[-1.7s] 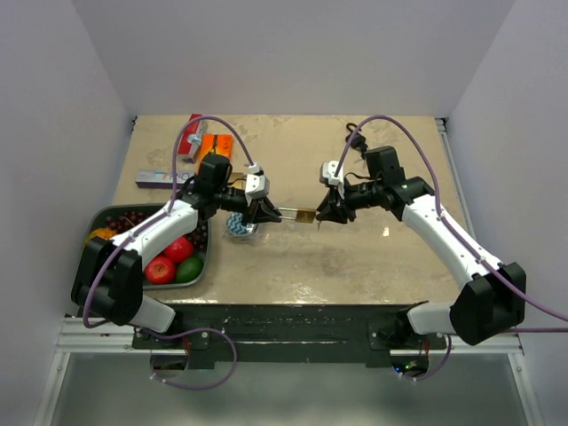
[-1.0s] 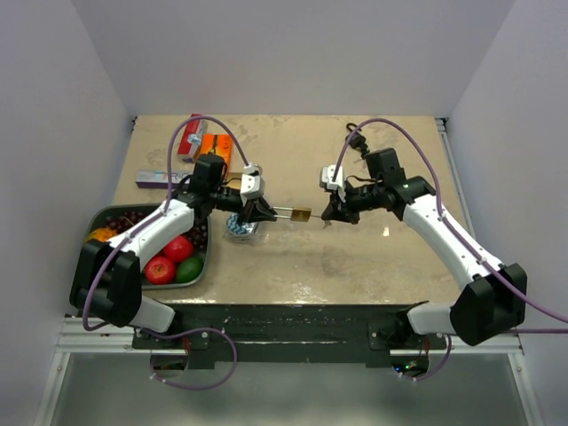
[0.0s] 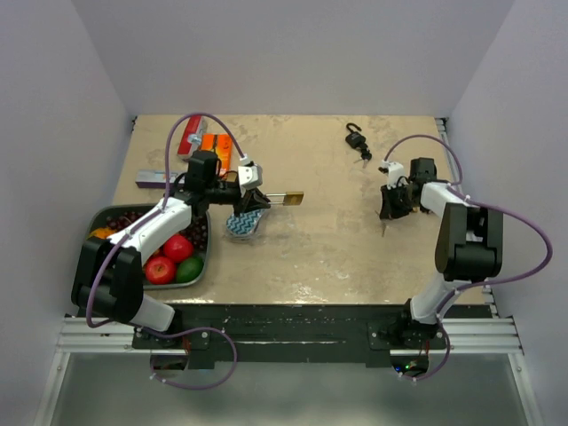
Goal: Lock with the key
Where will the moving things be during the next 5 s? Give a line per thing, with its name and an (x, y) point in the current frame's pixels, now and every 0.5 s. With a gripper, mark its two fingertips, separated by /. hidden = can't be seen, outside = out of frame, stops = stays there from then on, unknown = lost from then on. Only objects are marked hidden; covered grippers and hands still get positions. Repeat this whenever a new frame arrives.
narrower brass padlock: (287, 198) (288, 201) (291, 206) (313, 202) (319, 208) (319, 208) (325, 206) (348, 200) (370, 215) (374, 207) (375, 206)
silver keys of narrower padlock: (382, 224) (389, 215) (393, 206) (393, 206) hidden hidden hidden hidden hidden (393, 206) (393, 206)
robot's left gripper: (270, 203)/(270, 204) (270, 204)/(270, 206) (276, 211)/(276, 212) (299, 205)/(300, 205) (306, 215)/(306, 216) (306, 215)/(306, 215) (306, 213)/(307, 214) (269, 165)/(284, 179) (246, 145)/(270, 160) (244, 156)/(268, 168) (241, 160)/(265, 171)
robot's right gripper: (382, 216)/(382, 216) (389, 201)/(389, 201) (384, 202)/(400, 195) (338, 207)/(352, 178) (322, 218)/(329, 186) (318, 221)/(321, 193) (320, 217)/(323, 197) (346, 213)/(358, 200) (362, 221)/(379, 218) (364, 209)/(381, 207) (364, 206)/(386, 205)

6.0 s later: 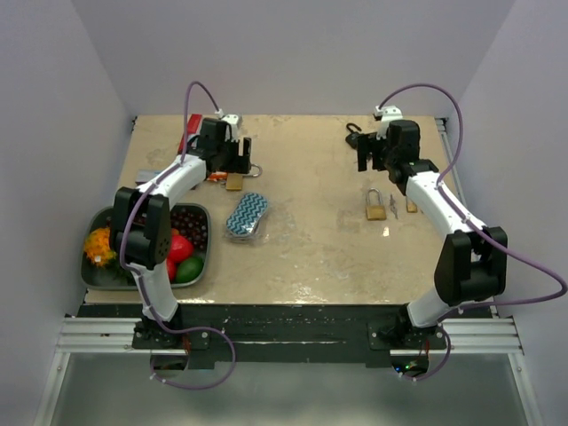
wide brass padlock: (240, 178) (240, 178) (240, 178) (240, 178) (242, 178) (253, 178) (266, 183) (291, 195) stops
silver keys of wide padlock: (222, 184) hidden hidden hidden hidden hidden hidden (273, 203) stops
robot's left gripper: (227, 164)/(249, 167) (224, 180)/(242, 180) (224, 187)/(241, 186) (225, 186)/(242, 185) (227, 185)/(242, 185) (239, 177)/(253, 177) (250, 176)/(264, 178) (274, 187)/(286, 191) (273, 187)/(287, 194) (278, 185)/(292, 195) (281, 188)/(292, 199)
robot's right gripper: (361, 159)/(391, 153) (359, 160)/(389, 154) (357, 163)/(386, 156) (357, 162)/(386, 156) (353, 163)/(381, 156) (344, 164)/(369, 156) (341, 167)/(364, 158) (340, 168)/(364, 159) (341, 171)/(364, 162) stops

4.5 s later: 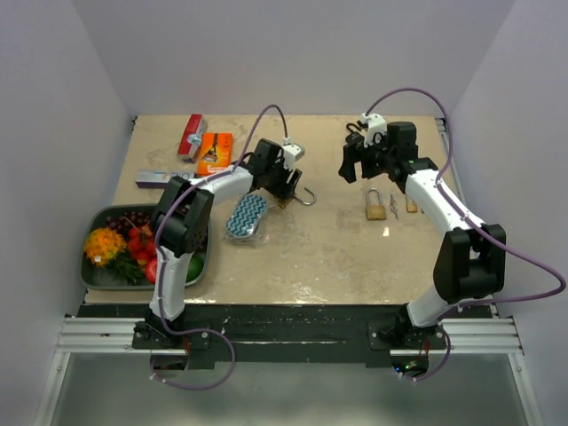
wide brass padlock: (293, 197) (293, 197) (301, 192) (309, 161) (312, 149) (311, 149) (314, 147) (321, 167) (311, 208) (307, 217) (305, 221)
silver keys of wide padlock: (273, 204) (273, 204) (284, 198) hidden (301, 168) hidden hidden (328, 192) (328, 223) (325, 231) (325, 233)
robot's left gripper: (278, 185)/(293, 196) (282, 189)/(292, 199) (290, 187)/(301, 193) (302, 156)/(311, 150) (306, 154)/(311, 143) (307, 152)/(311, 140) (301, 155)/(306, 136) (263, 140)/(276, 145) (286, 181)/(279, 210) (298, 201)/(291, 217) (295, 208)/(291, 216)
robot's right gripper: (341, 172)/(364, 162) (341, 174)/(364, 164) (342, 173)/(366, 165) (334, 164)/(359, 157) (304, 168)/(329, 159) (303, 150)/(317, 146) (309, 149)/(314, 148) (324, 176)/(327, 173) (318, 218)/(319, 214) (314, 226)/(314, 222) (313, 229)/(313, 225)

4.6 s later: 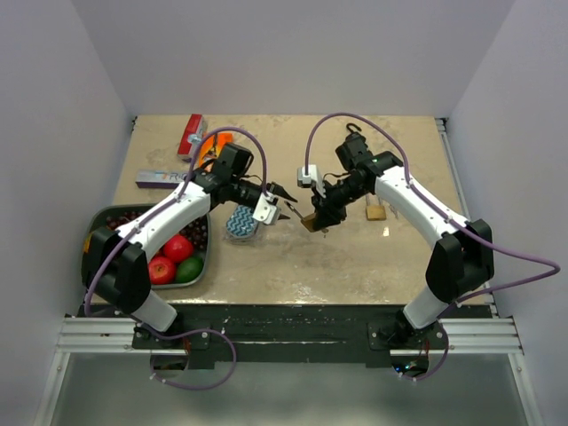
wide brass padlock: (306, 218) (305, 221) (305, 216) (303, 192) (308, 181) (312, 183) (310, 184) (308, 187) (302, 186) stops
silver keys of wide padlock: (325, 232) (325, 233) hidden (321, 197) (326, 189) hidden hidden hidden hidden hidden hidden
robot's left gripper: (297, 202)/(291, 218) (294, 210)/(292, 214) (292, 214)/(291, 216) (290, 189)/(290, 191) (295, 181)/(295, 183) (299, 181)/(299, 183) (300, 184)/(300, 186) (299, 188)/(299, 190) stops
robot's right gripper: (314, 226)/(313, 222) (313, 229)/(313, 225) (312, 228)/(311, 203) (326, 199)/(334, 171) (325, 204)/(330, 173) (317, 202)/(318, 183) (314, 196)/(314, 192) (311, 201)/(311, 195) (302, 200)/(303, 195) (298, 199)/(299, 194) (293, 201)/(294, 196)

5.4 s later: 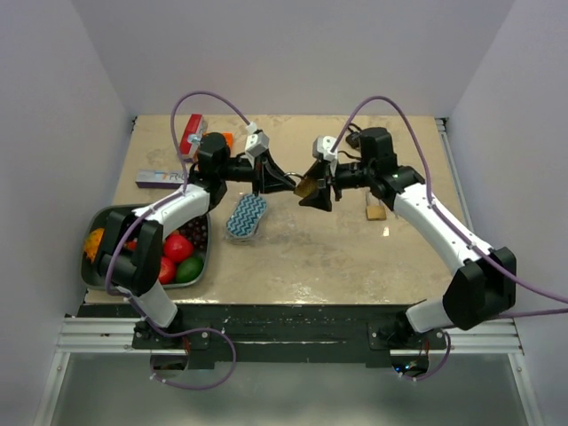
wide brass padlock: (303, 185) (297, 185) (301, 190) (300, 188) (297, 183) (288, 163) (285, 172) (289, 183) (298, 196) (304, 201) (304, 197)
silver keys of wide padlock: hidden (314, 195) (319, 201) (318, 199) (321, 199) (343, 204) (349, 200) (351, 209) (351, 212) (351, 212) hidden
robot's left gripper: (295, 184)/(295, 186) (288, 184)/(288, 186) (292, 188)/(292, 190) (292, 186)/(292, 188) (288, 180)/(288, 182) (278, 162)/(279, 164) (277, 173)/(277, 174) (278, 180)/(279, 181) (294, 195)/(295, 196) (302, 196)/(302, 196) (302, 197)/(303, 197)
robot's right gripper: (300, 202)/(302, 179) (320, 198)/(322, 180) (318, 198)/(319, 187) (318, 199)/(318, 197) (327, 200)/(327, 200) (347, 207)/(347, 207) (351, 204)/(351, 204) (348, 212)/(355, 212) (336, 199)/(354, 193) (302, 206)/(318, 184) (302, 208)/(315, 188)

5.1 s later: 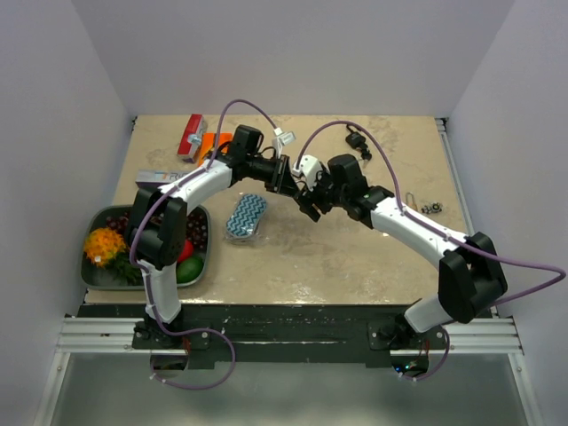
wide brass padlock: (304, 197) (310, 201) (331, 200) (332, 204) stops
black padlock with keys: (357, 141) (357, 141) (357, 141) (357, 141) (357, 141) hidden (357, 141) (357, 141) (356, 143) (351, 151) (339, 161)
robot's left gripper: (302, 196)/(303, 197) (283, 181)/(296, 184) (243, 139)/(266, 146) (240, 152)/(263, 157) (239, 151)/(261, 156) (231, 131)/(255, 146) (239, 134)/(260, 152) (241, 135)/(261, 153) (242, 135)/(262, 153) (243, 138)/(263, 155) (247, 141)/(265, 158)
robot's right gripper: (302, 207)/(314, 189) (308, 211)/(322, 197) (322, 201)/(340, 200) (323, 204)/(341, 206) (319, 201)/(344, 204) (321, 130)/(349, 122) (340, 140)/(365, 134) (341, 141)/(364, 134) (346, 142)/(366, 136) (340, 156)/(353, 149) (330, 172)/(343, 159)

